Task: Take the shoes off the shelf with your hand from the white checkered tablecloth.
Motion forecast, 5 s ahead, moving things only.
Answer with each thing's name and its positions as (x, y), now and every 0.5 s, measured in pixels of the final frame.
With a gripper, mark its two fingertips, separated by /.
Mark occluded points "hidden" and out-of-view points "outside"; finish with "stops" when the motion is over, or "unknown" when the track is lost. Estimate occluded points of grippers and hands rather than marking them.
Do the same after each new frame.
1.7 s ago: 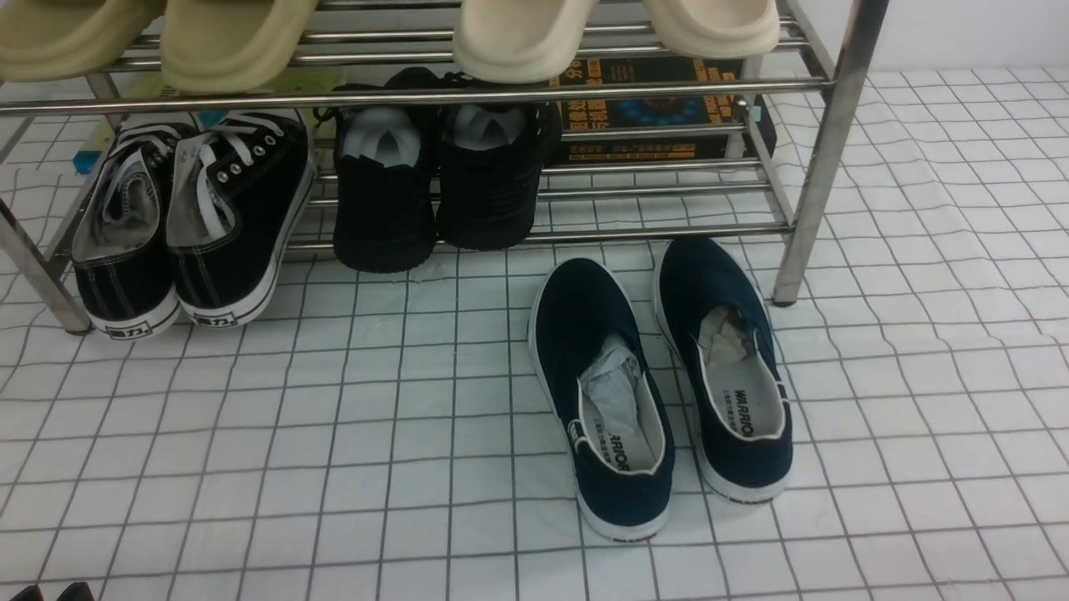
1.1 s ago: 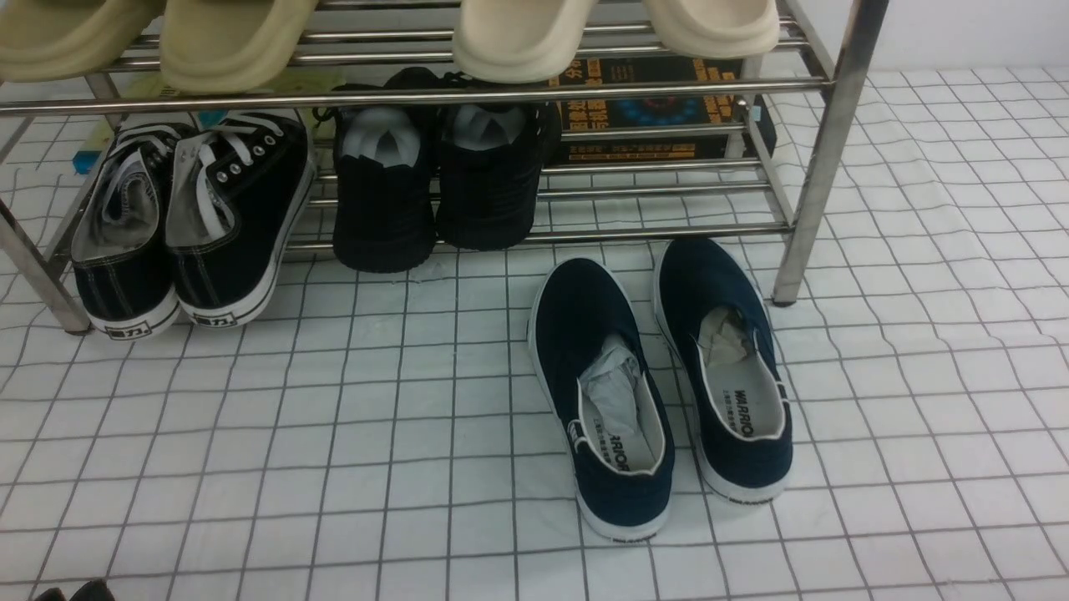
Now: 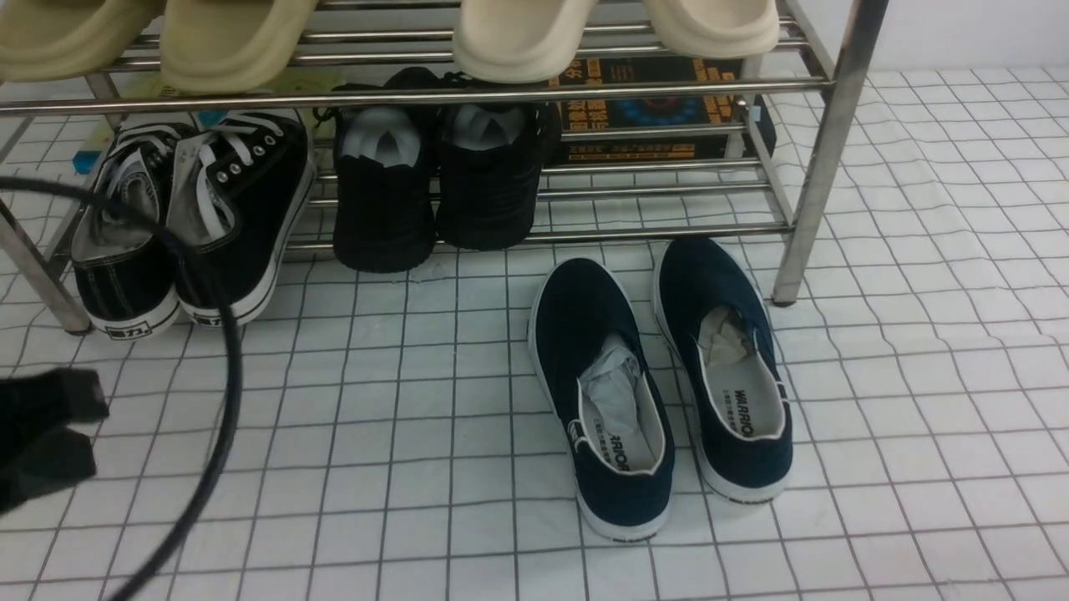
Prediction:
black canvas sneaker with white laces: (130, 230) (130, 230) (130, 230) (130, 233) (68, 263) (57, 373) (72, 431) (83, 447) stops
black canvas sneaker with white laces: (237, 217) (237, 217) (237, 217) (237, 217) (237, 217) (237, 217) (237, 217) (237, 217) (237, 217) (236, 223) (227, 264)
robot's left gripper: (85, 471)/(85, 471) (43, 278)/(46, 277) (24, 244)/(61, 220) (64, 288)/(101, 264) outside outside outside outside (89, 225)/(103, 219) (163, 266)/(214, 243) (151, 312)/(154, 311)

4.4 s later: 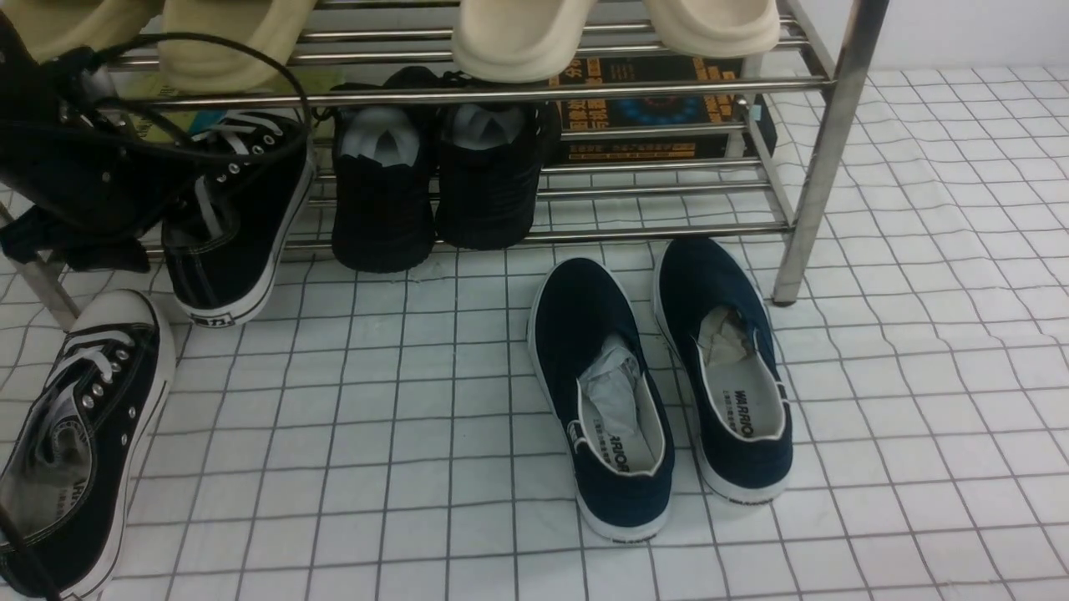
black canvas sneaker with white laces: (237, 217) (229, 249) (218, 324) (211, 399) (209, 424) (210, 432) (212, 439) stops
robot's left gripper: (153, 253)/(209, 228) (169, 293)/(171, 292) (125, 417)/(128, 416) (139, 485)/(142, 484) (145, 494)/(148, 493) (126, 497)/(152, 487) outside outside outside outside outside

